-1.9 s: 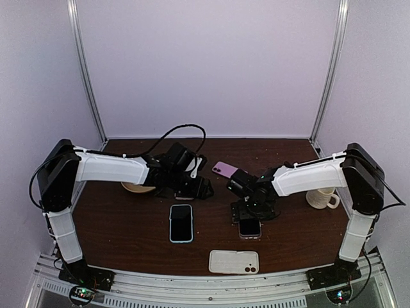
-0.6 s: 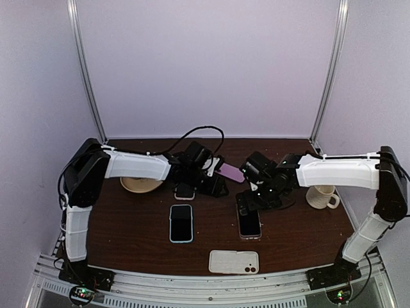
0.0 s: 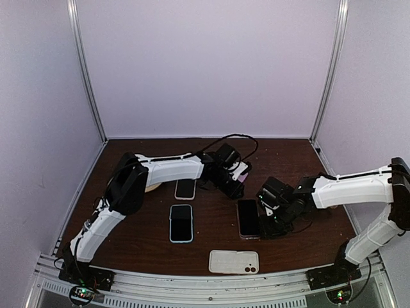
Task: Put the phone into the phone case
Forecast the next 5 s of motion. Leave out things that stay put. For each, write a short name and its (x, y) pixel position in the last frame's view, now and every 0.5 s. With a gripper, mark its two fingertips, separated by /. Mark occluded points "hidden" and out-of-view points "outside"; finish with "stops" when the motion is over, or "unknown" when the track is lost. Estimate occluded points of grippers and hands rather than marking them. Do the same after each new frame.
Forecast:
black phone in clear case: (249, 219) (249, 220) (248, 223) (250, 227) (253, 232) (251, 231) (250, 228) stops
robot's left gripper: (236, 192)/(243, 197) (238, 195)/(243, 203) (236, 197)/(239, 205) (237, 202)/(241, 211) (243, 200)/(246, 209) (244, 207)/(247, 215) (238, 201)/(241, 209) (225, 187)/(229, 195) (222, 217)/(225, 223) (227, 218)/(230, 223) (228, 219)/(229, 223)
robot's right gripper: (260, 237)/(266, 236) (259, 239)/(261, 238) (258, 238)/(264, 237) (263, 234)/(270, 232) (271, 254)/(271, 254) (265, 251)/(265, 251) (264, 245)/(270, 245) (258, 215)/(272, 213) (246, 210)/(252, 208) (249, 211)/(256, 209) (250, 214)/(251, 214)

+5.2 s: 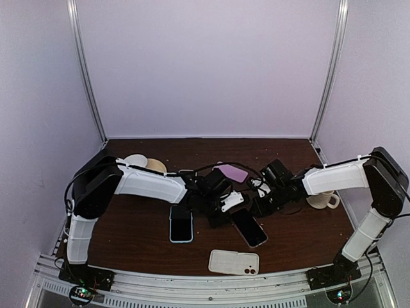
black phone in clear case: (249, 228) (249, 228) (249, 228) (249, 228) (248, 228) (248, 225) (245, 205) (243, 187) (241, 195) (234, 203) (231, 211)
robot's left gripper: (228, 219)/(229, 223) (228, 219)/(229, 222) (220, 203)/(224, 210) (216, 197)/(224, 207) (215, 198)/(223, 208) (213, 195)/(226, 206) (222, 178)/(235, 180) (231, 175)/(235, 176) (234, 177)/(235, 177) (224, 191)/(225, 193) (224, 200)/(224, 202)
robot's right gripper: (250, 216)/(250, 216) (251, 218)/(256, 217) (243, 230)/(266, 222) (239, 239)/(262, 229) (240, 238)/(260, 228) (241, 234)/(260, 223) (237, 205)/(258, 194) (235, 200)/(256, 189) (234, 201)/(258, 188) (238, 205)/(251, 187) (235, 206)/(236, 205)

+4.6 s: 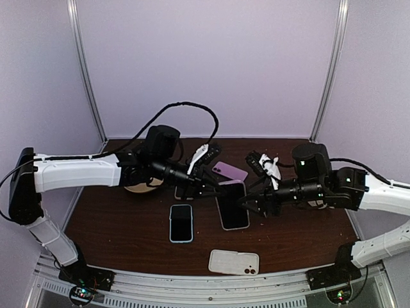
black phone in clear case: (232, 205) (231, 214) (223, 193) (213, 185) (208, 189) (209, 192) (209, 192) (209, 189) (207, 186) stops
robot's left gripper: (225, 192)/(225, 193) (224, 198)/(224, 202) (187, 164)/(200, 174) (162, 184)/(178, 192) (160, 187)/(175, 194) (160, 190)/(175, 197) (159, 190)/(175, 197) (159, 189)/(175, 197) (161, 192)/(173, 198) (161, 213)/(168, 216) (166, 211)/(173, 215)
robot's right gripper: (237, 203)/(243, 192) (235, 205)/(236, 204) (232, 181)/(233, 181) (212, 175)/(213, 176) (212, 183)/(217, 185) (220, 182)/(230, 183) (212, 211)/(217, 210) (206, 203)/(208, 202) (202, 200)/(204, 200) (207, 212)/(210, 211) (227, 234)/(237, 228)

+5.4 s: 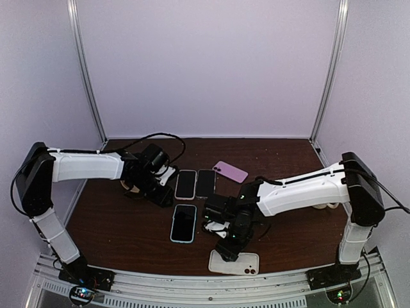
white phone case: (234, 262) (234, 262) (234, 262) (234, 262) (234, 262) (234, 261) (234, 261) (234, 262) (237, 253) (243, 231) (244, 230)
robot's left gripper: (164, 201)/(172, 205) (163, 198)/(171, 202) (161, 195)/(169, 200) (177, 199)/(184, 206) (190, 205)/(197, 213) (188, 204)/(194, 212) (213, 235)/(215, 255) (217, 237)/(217, 255) (208, 223)/(210, 242) (184, 202)/(193, 219) (184, 199)/(193, 216)
robot's right gripper: (225, 260)/(235, 247) (230, 251)/(231, 250) (218, 237)/(218, 237) (244, 249)/(244, 249) (251, 256)/(251, 256) (248, 223)/(248, 223) (264, 240)/(279, 234) (253, 258)/(265, 257) (260, 246)/(260, 246) (240, 207)/(240, 207) (232, 209)/(232, 209)

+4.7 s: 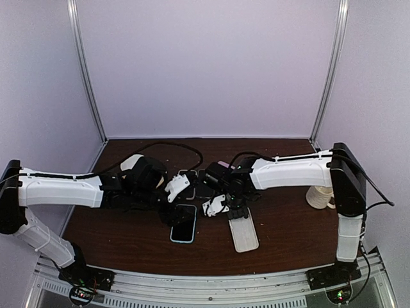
pink phone: (230, 172) hidden (230, 172) (230, 172) (230, 172) (230, 173) (235, 177) (230, 172) (222, 165) (217, 164) (218, 170)
robot's left gripper: (185, 200)/(194, 217) (184, 200)/(193, 216) (183, 200)/(193, 217) (183, 192)/(194, 209) (187, 193)/(198, 210) (186, 193)/(197, 209) (186, 193)/(197, 209) (193, 186)/(208, 194) (203, 175)/(216, 173) (207, 168)/(212, 167) (214, 168)/(215, 168)
robot's right gripper: (233, 209)/(233, 209) (238, 211)/(237, 210) (236, 214)/(236, 191) (229, 166)/(243, 152) (229, 180)/(243, 168) (231, 181)/(241, 172) (234, 183)/(244, 175) (237, 191)/(250, 184) (218, 176)/(234, 168) (213, 178)/(229, 169) (214, 179)/(234, 165)

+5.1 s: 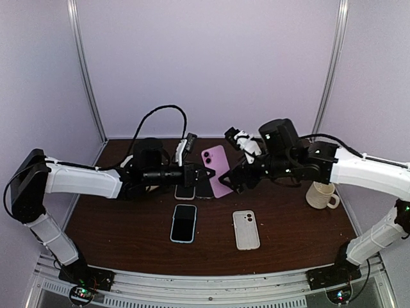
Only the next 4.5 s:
pink phone: (218, 171) (219, 176) (218, 181) (226, 173) (233, 165) (237, 160) (236, 160) (230, 152) (224, 142) (226, 147)
robot's left gripper: (213, 173)/(214, 173) (213, 177)/(213, 178) (212, 171)/(212, 181) (210, 154)/(225, 173) (224, 160)/(238, 176) (230, 161)/(243, 173) (233, 164)/(243, 173) (228, 161)/(236, 173) (234, 148)/(229, 170) (235, 150)/(229, 173)
robot's right gripper: (219, 178)/(239, 161) (227, 169)/(231, 157) (222, 165)/(222, 165) (239, 149)/(240, 149) (242, 148)/(243, 148) (242, 148)/(243, 148) (242, 148)/(243, 148) (230, 143)/(253, 137) (234, 149)/(237, 124) (220, 155)/(219, 134)

